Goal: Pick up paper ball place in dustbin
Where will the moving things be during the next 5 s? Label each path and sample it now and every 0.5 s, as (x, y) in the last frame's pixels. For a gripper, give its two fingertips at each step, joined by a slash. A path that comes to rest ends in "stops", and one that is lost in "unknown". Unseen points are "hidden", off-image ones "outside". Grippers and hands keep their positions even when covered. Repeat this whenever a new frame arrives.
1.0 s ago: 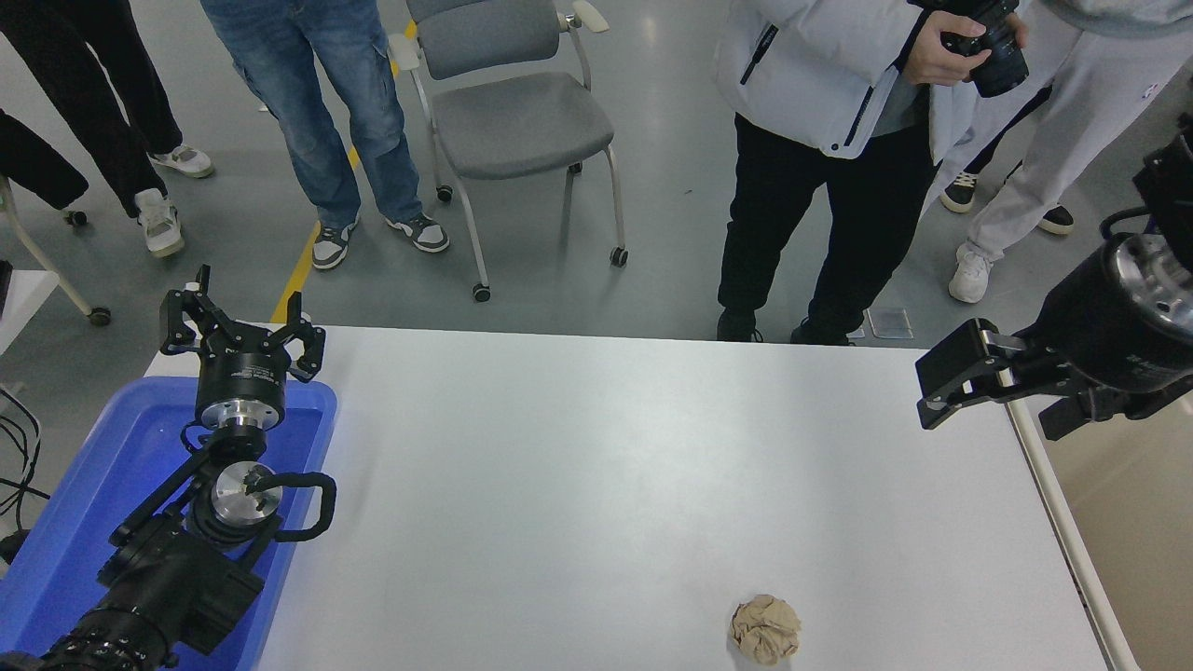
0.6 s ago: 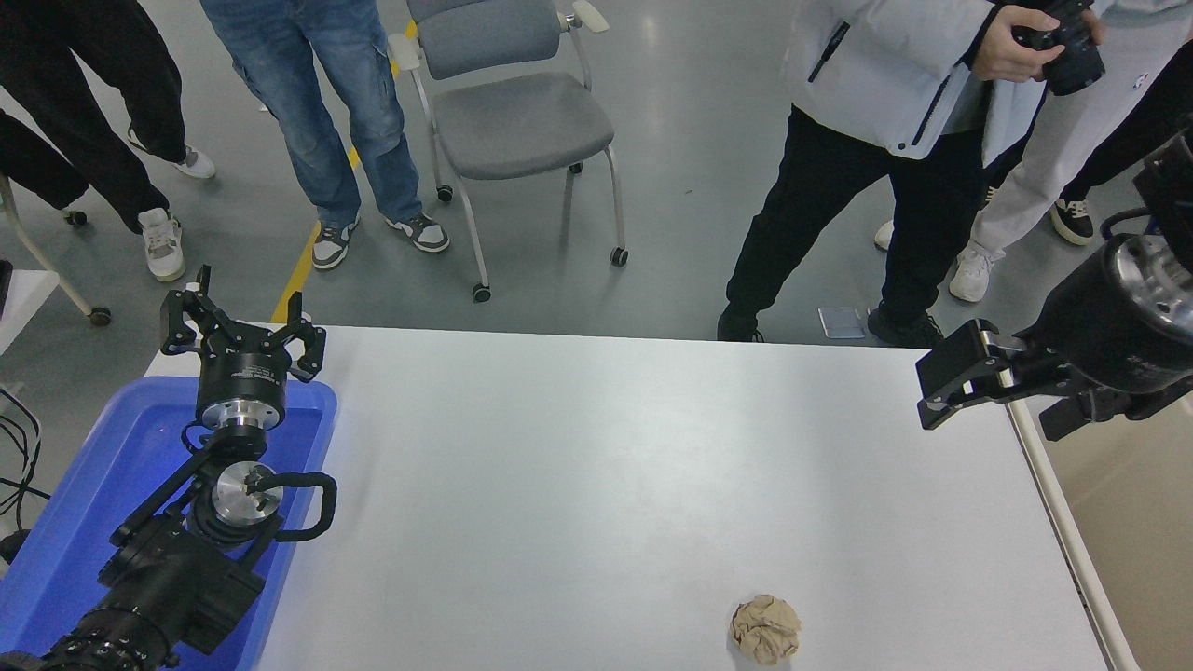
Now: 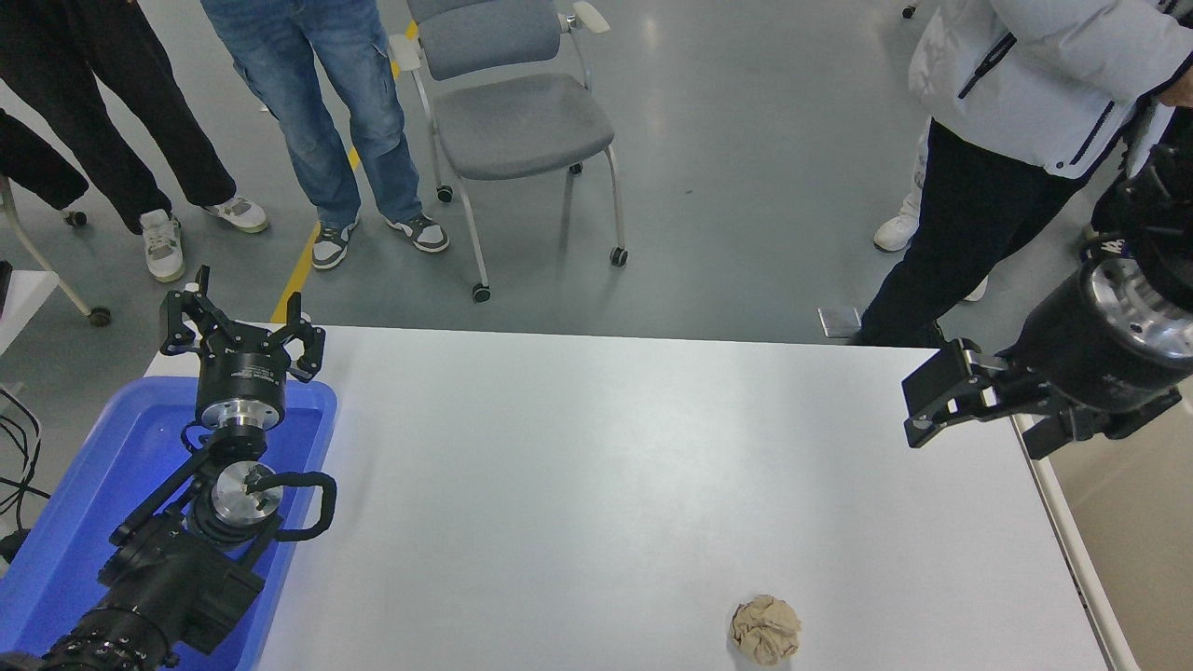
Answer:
crumpled brown paper ball: (766, 630) (766, 630) (766, 630) (766, 630) (766, 630) (766, 630) (765, 627) (792, 600) (879, 518) (984, 391) (1076, 285)
robot's right gripper: (915, 435)/(1026, 447) (850, 498)/(947, 512) (788, 585)/(875, 590) (750, 615)/(830, 619) (737, 614)/(814, 616) (733, 623)/(804, 624) (757, 626)/(761, 626) (781, 604)/(781, 604) (866, 522)/(866, 522) (953, 427)/(953, 427) (1161, 195)/(1161, 195)

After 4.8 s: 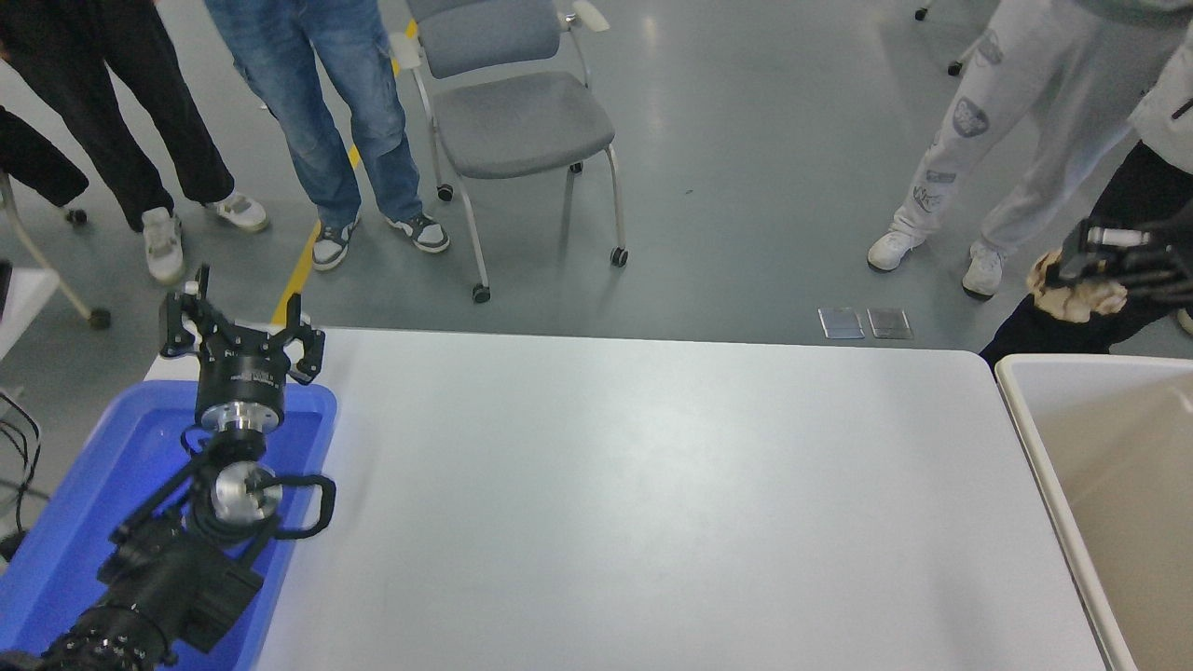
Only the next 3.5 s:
crumpled brown paper ball: (1076, 285) hidden hidden hidden (1180, 518) hidden hidden hidden
robot's right gripper: (1062, 290)/(1062, 290) outside outside outside outside/(1189, 571) outside/(1183, 502) (1043, 295)/(1004, 361) (872, 267)/(821, 326)

